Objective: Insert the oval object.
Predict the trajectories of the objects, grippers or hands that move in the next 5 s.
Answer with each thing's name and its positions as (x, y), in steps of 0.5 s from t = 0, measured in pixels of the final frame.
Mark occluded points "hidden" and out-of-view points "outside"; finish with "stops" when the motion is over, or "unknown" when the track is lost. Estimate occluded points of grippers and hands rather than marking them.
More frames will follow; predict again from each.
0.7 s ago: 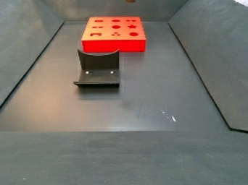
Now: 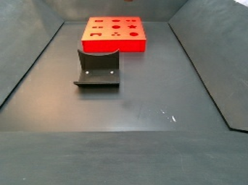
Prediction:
brown oval peg: (129, 0) hidden (110, 1) (111, 2) (111, 3) (111, 5) (113, 6) (115, 7) (115, 8) (115, 9) (117, 9)

